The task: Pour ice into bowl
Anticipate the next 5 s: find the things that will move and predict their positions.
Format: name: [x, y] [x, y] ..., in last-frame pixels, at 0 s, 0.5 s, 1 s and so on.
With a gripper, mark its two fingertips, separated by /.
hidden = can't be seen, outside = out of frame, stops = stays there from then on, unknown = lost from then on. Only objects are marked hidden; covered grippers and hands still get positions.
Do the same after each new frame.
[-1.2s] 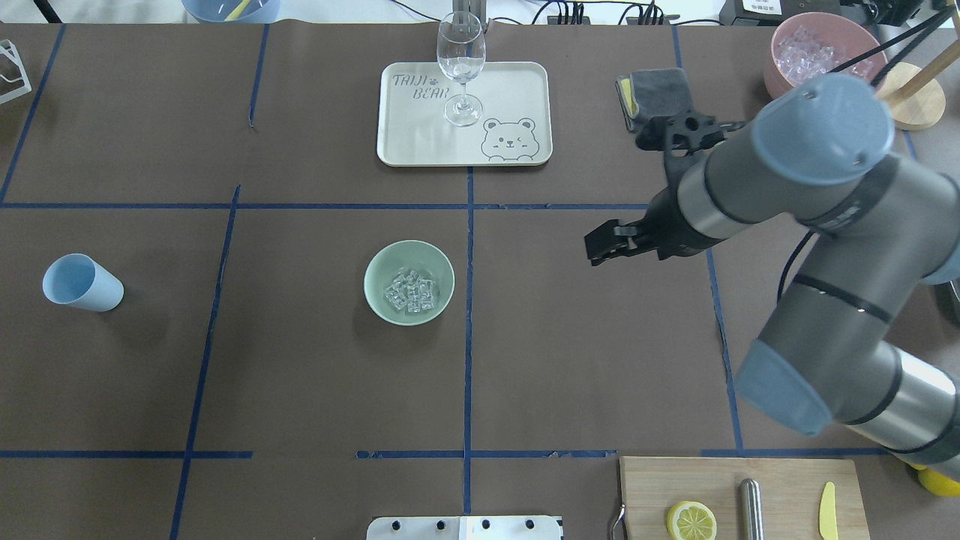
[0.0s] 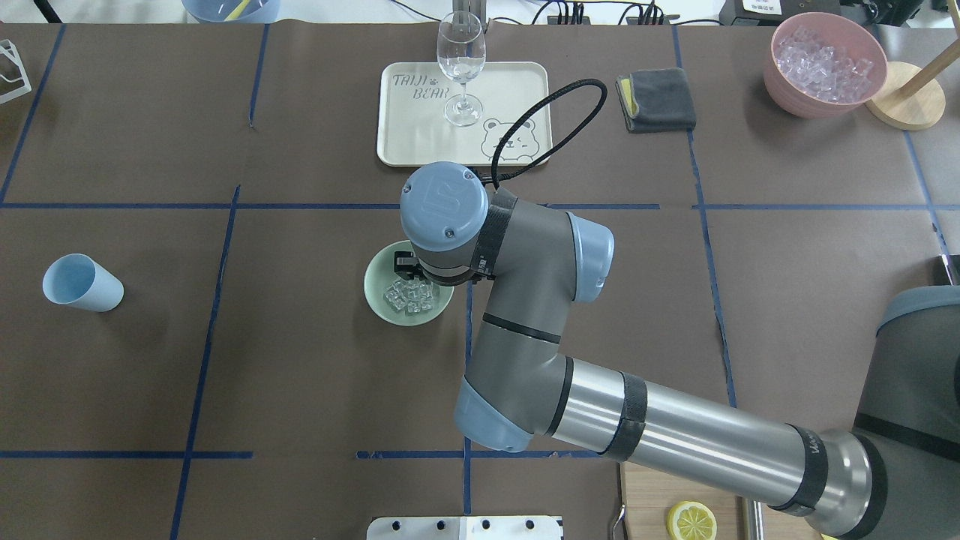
green bowl with ice: [408, 282] [408, 282] [409, 283] [408, 283] [403, 274] [462, 240] [582, 239] [695, 254] [788, 274] [837, 280] [839, 279]
robot's right gripper: [429, 279]/[471, 279] [433, 286]/[471, 285] [449, 287]/[460, 287] [449, 286]/[452, 286] [442, 276]/[446, 276] [506, 241]/[509, 242] [616, 228]/[619, 228] [733, 248]/[736, 247] [828, 276]/[830, 276] [869, 279]/[872, 279] [869, 279]/[871, 279]

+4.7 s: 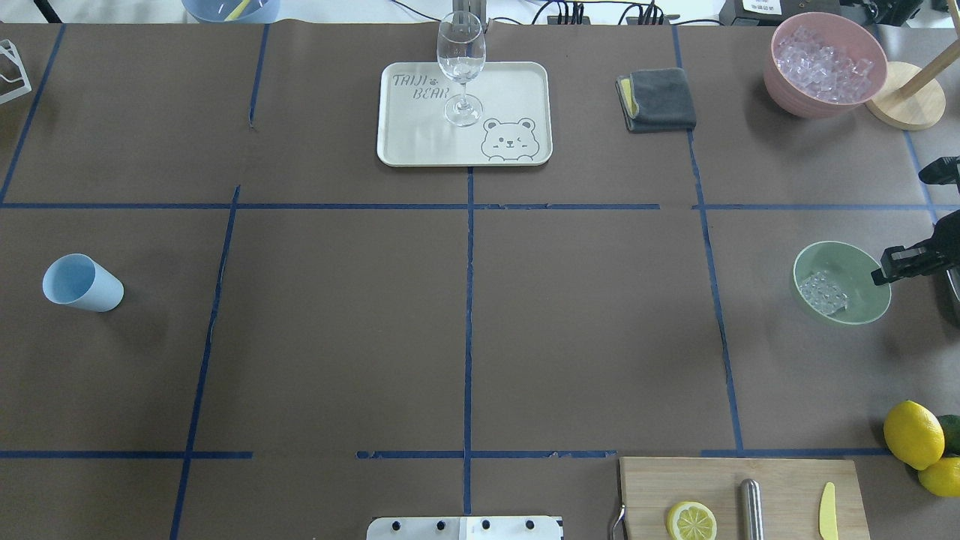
robot's right gripper: [871, 281]/[874, 280] [868, 278]/[870, 278] [866, 278]/[869, 278] [864, 277]/[870, 277] [850, 268]/[886, 267] [910, 246]/[958, 242] outside outside outside outside outside

